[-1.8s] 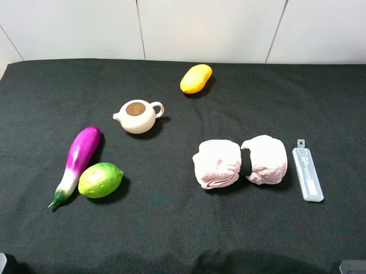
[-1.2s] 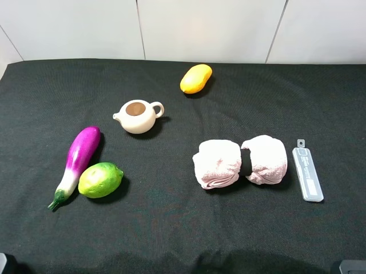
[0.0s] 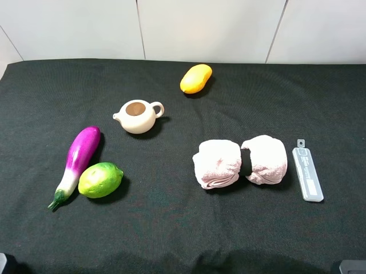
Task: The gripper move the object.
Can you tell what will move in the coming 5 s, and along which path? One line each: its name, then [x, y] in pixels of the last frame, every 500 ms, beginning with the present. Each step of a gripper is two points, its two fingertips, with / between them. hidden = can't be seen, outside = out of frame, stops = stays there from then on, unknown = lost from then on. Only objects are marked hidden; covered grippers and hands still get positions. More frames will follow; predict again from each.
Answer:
black robot gripper: outside outside [336, 15]/[365, 27] [272, 36]/[320, 49] [231, 49]/[277, 60] [203, 53]/[247, 62] [191, 50]/[232, 58] [179, 55]/[218, 62] [178, 64]/[215, 71] [179, 67]/[214, 73] [180, 73]/[214, 79]

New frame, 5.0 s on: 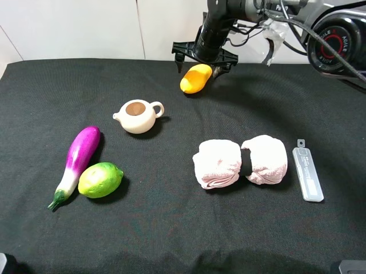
yellow mango: [196, 79] [196, 79] [196, 79] [196, 79] [196, 79] [196, 80] [196, 80] [198, 82] [205, 82] [214, 75] [222, 54]
black robot gripper: [180, 73]/[214, 79] [180, 74]/[214, 79] [182, 74]/[216, 79] [182, 78]/[216, 83] [182, 81]/[214, 85] [183, 81]/[210, 84] [184, 81]/[207, 84] [186, 84]/[210, 85] [192, 85]/[216, 83] [201, 81]/[226, 75] [207, 60]/[234, 52]

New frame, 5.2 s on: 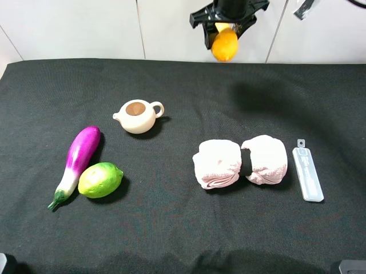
yellow mango: [224, 42] [244, 19] [266, 30] [278, 46] [266, 68] [235, 90] [205, 111] [193, 121] [186, 125] [185, 129] [184, 130]
black robot gripper: [208, 49]/[236, 39] [228, 27]/[259, 16] [246, 39]/[282, 26] [258, 56]/[296, 42] [247, 76]/[283, 62] [218, 96]/[251, 81] [189, 117]/[219, 103] [177, 126]/[207, 113] [172, 130]/[200, 118] [171, 134]/[198, 122] [170, 136]/[197, 123]

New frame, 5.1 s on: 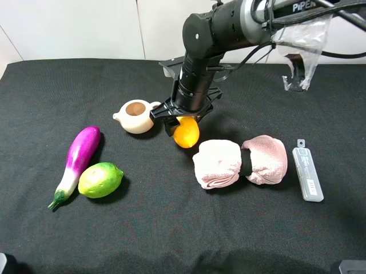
black robot gripper: [169, 136]/[196, 123] [170, 142]/[196, 128] [170, 142]/[196, 128] [167, 144]/[197, 129] [162, 145]/[197, 130] [190, 120]/[227, 103] [218, 94]/[257, 77] [270, 67]/[315, 50] [313, 51]/[364, 35] outside outside

